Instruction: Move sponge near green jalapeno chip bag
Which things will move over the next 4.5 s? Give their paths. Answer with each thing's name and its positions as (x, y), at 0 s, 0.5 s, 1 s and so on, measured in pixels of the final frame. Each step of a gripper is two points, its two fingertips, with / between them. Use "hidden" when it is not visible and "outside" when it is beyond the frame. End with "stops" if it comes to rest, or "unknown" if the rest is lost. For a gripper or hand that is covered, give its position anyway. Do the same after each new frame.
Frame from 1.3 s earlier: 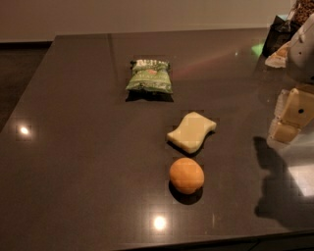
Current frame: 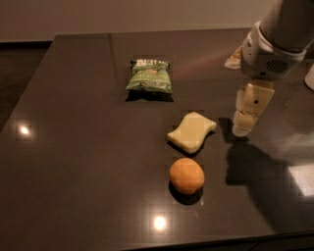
yellow sponge: (191, 132) (191, 132) (191, 132) (191, 132) (189, 126) (187, 122) (187, 112) (189, 94) (190, 77) (189, 76)
robot gripper: (239, 133)/(227, 66) (229, 138)/(213, 76) (218, 142)/(200, 86) (211, 146)/(192, 94) (200, 141)/(188, 108) (198, 135)/(188, 105) (198, 124)/(189, 98) (199, 106)/(193, 82) (199, 88)/(197, 67) (197, 88)/(196, 66)

